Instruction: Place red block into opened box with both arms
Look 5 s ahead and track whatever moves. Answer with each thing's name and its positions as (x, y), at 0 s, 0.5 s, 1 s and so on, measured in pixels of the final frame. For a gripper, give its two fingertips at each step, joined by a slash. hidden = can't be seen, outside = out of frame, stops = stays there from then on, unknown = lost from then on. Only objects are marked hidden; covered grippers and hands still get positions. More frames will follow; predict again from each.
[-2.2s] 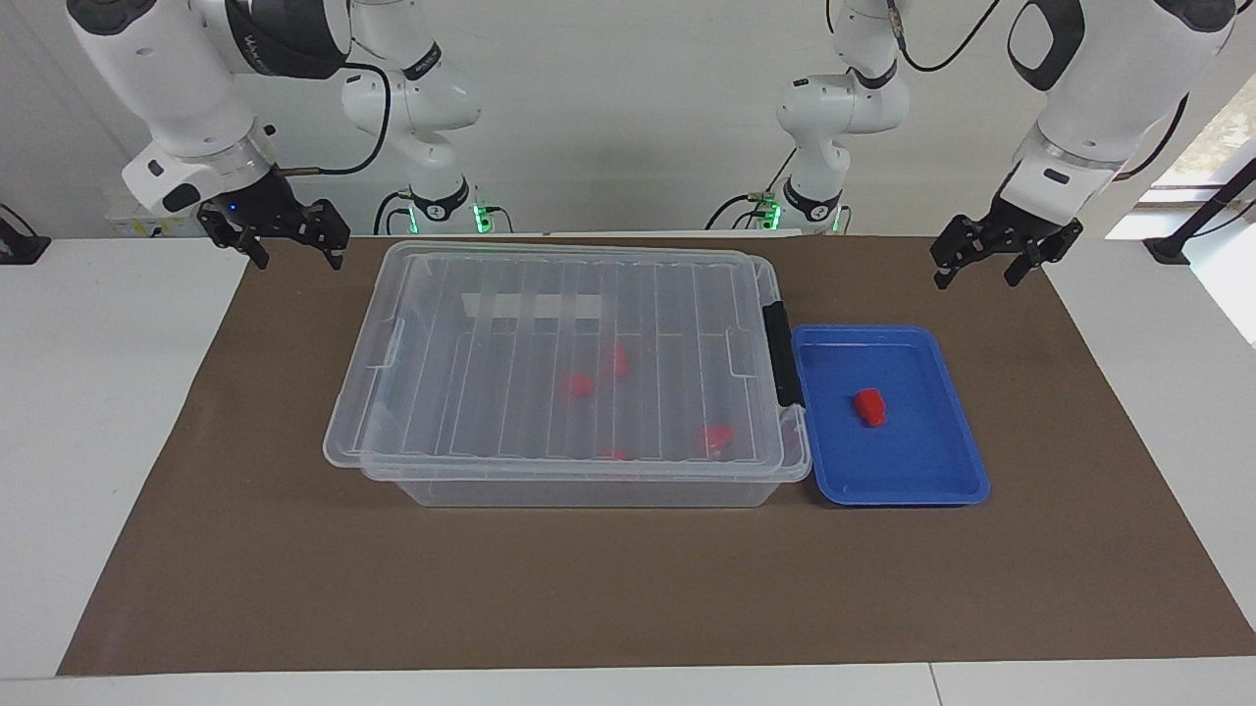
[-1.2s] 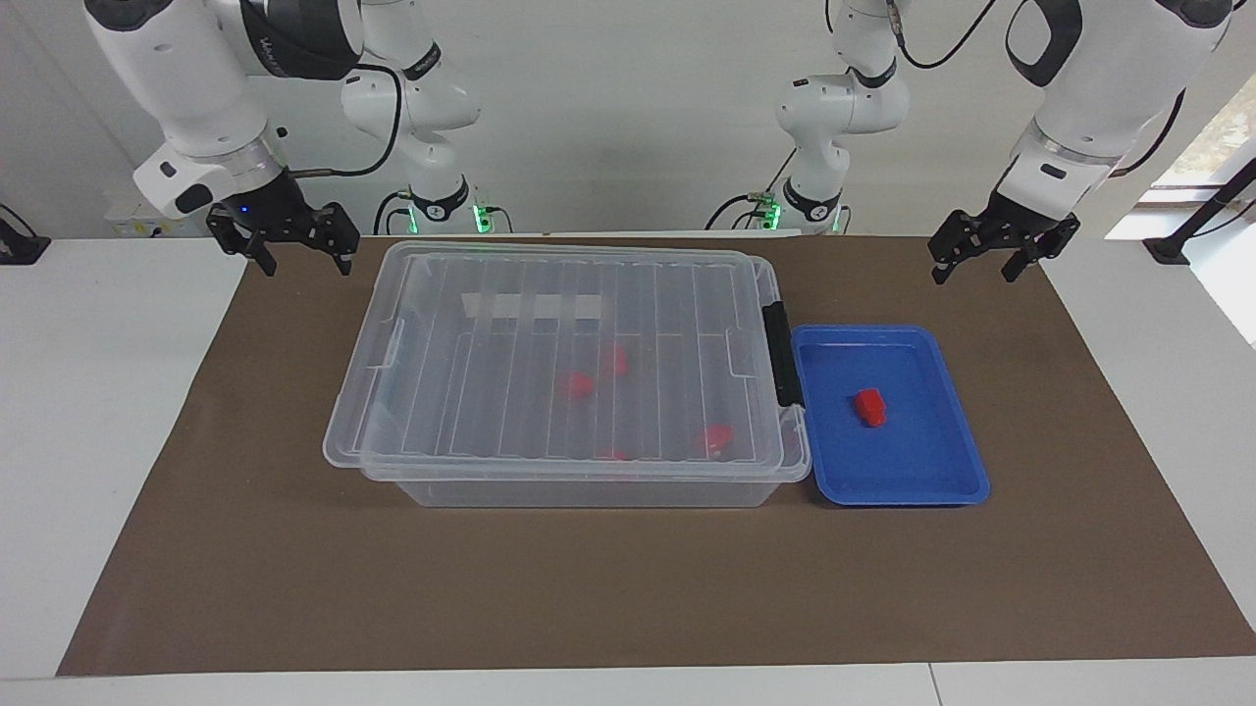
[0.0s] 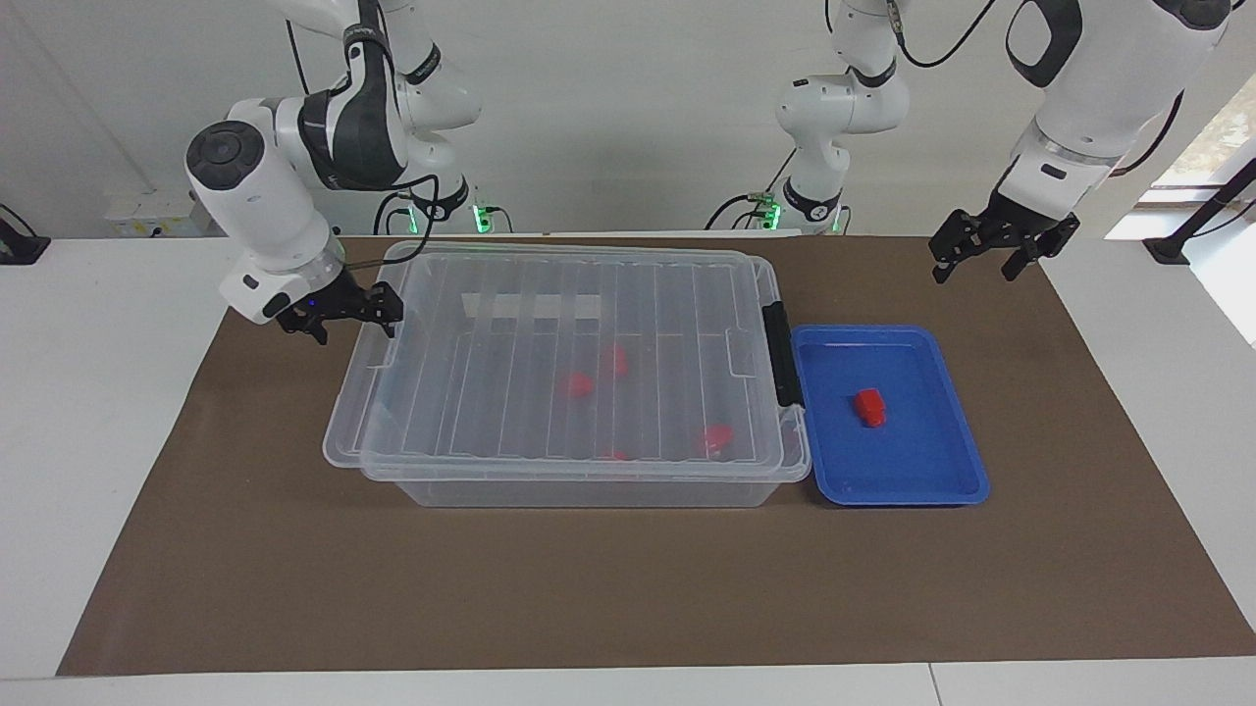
clear plastic lid: (563, 359) (563, 359) (556, 359) (529, 359) (500, 358) (468, 357) (452, 357) (436, 355) (421, 355) stops
red block: (869, 406) (869, 406) (869, 406) (869, 406) (869, 406) (869, 406) (871, 408) (881, 399) (900, 363) (858, 345) (770, 339)
robot's left gripper: (946, 276)/(1011, 272) (946, 276)/(1011, 272) (925, 302)/(987, 298) (890, 351)/(948, 348) (866, 405)/(919, 402) (851, 406)/(901, 404) (859, 405)/(887, 402) (871, 396)/(889, 393) (898, 354)/(918, 352) (815, 334)/(836, 332) (699, 325)/(719, 323)
robot's right gripper: (327, 339)/(390, 333) (322, 339)/(384, 332) (307, 339)/(368, 333) (280, 339)/(341, 332) (247, 340)/(309, 330) (222, 338)/(286, 327) (208, 336)/(272, 323) (192, 332)/(257, 319) (178, 331)/(243, 318) (177, 332)/(242, 318) (196, 320)/(267, 308)

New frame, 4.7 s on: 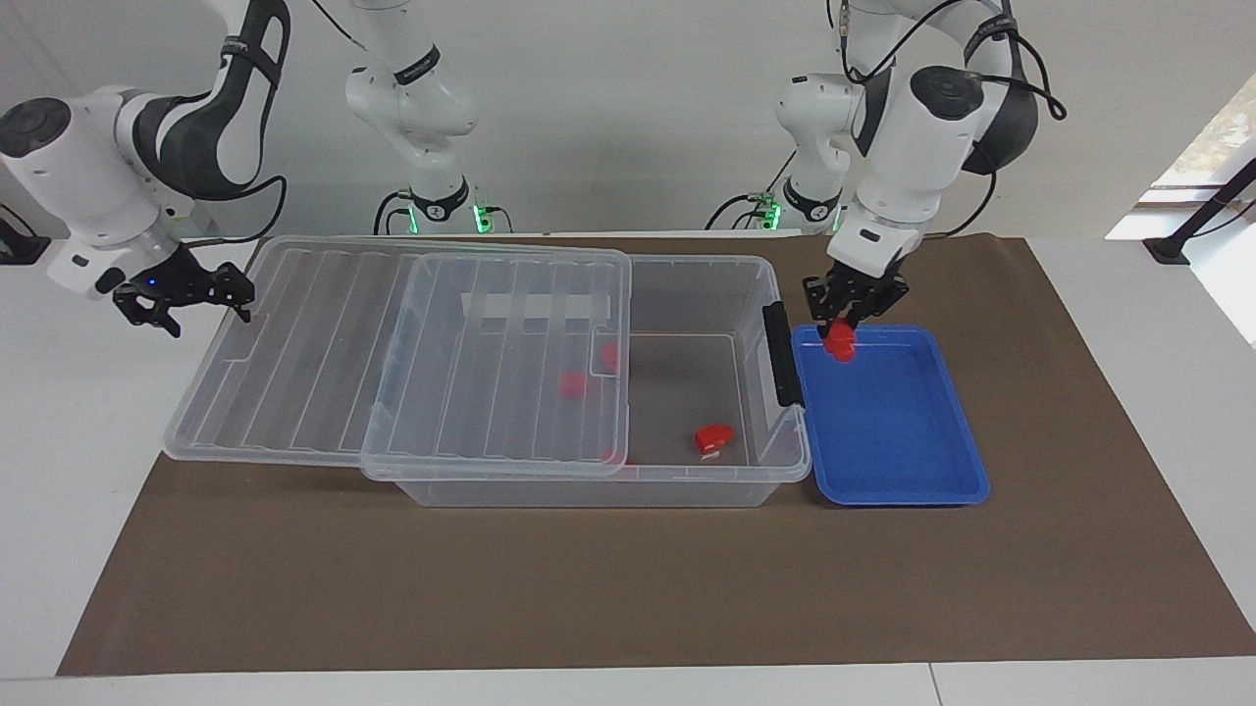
clear plastic lid: (418, 355) (418, 355) (418, 355) (418, 355) (418, 355) (418, 355) (418, 355) (418, 355) (422, 356) (433, 358) (465, 360)
red block: (840, 341) (738, 338) (691, 360) (682, 375) stops
robot's left gripper: (773, 328)/(794, 326) (689, 338)/(709, 336) (679, 363)/(697, 361) (665, 362)/(714, 357) (732, 336)/(786, 327) (841, 293)/(902, 286) (899, 285)/(963, 280) (904, 283)/(969, 280) (918, 284)/(982, 280) stops
robot's right gripper: (178, 330)/(245, 316) (217, 313)/(289, 303) (251, 300)/(321, 296) (250, 296)/(320, 293) (252, 291)/(321, 288) (219, 295)/(291, 294) (121, 307)/(157, 305) (158, 331)/(158, 331) (198, 345)/(199, 345) (230, 351)/(231, 351) (266, 357)/(266, 357)

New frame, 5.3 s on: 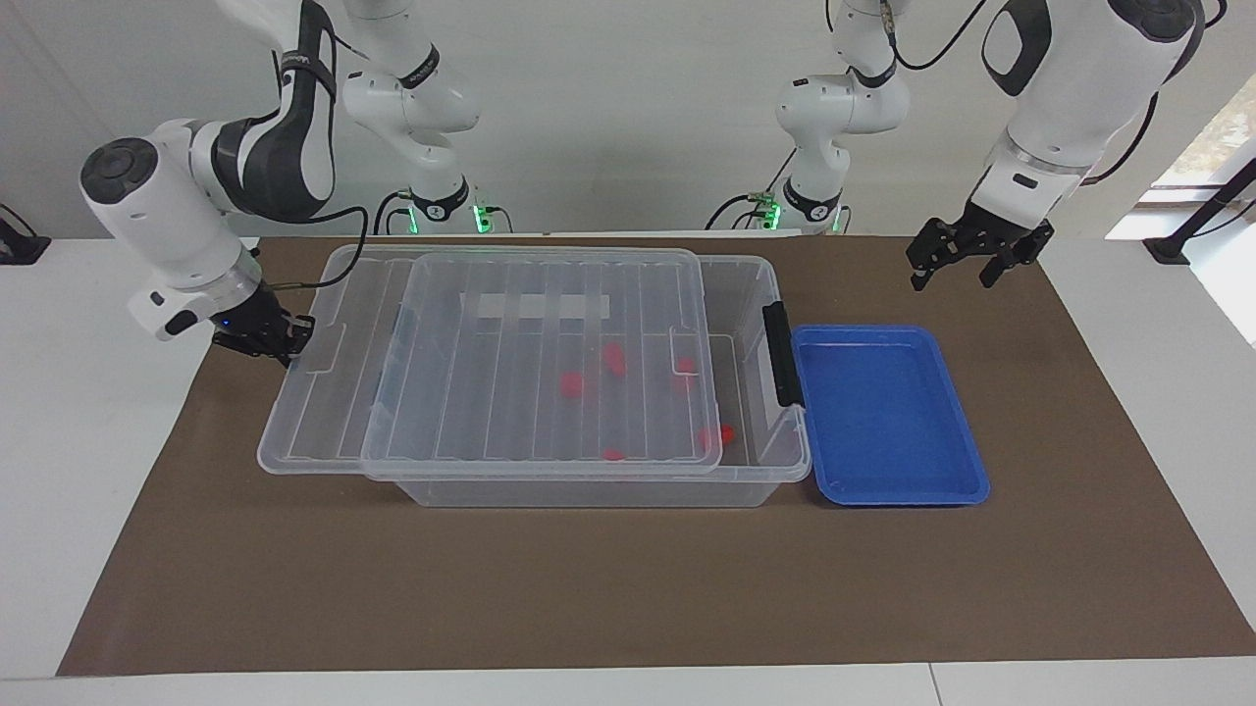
clear plastic lid: (502, 363) (530, 363) (555, 363) (571, 363) stops
robot's right gripper: (291, 364)/(292, 364) (327, 365)/(327, 365) (345, 365)/(346, 365) (362, 363)/(363, 363) (361, 362)/(362, 362) (312, 332)/(339, 331) (267, 285)/(338, 284) (258, 292)/(330, 292) (248, 286)/(322, 285) (251, 288)/(325, 288) (266, 288)/(336, 285)

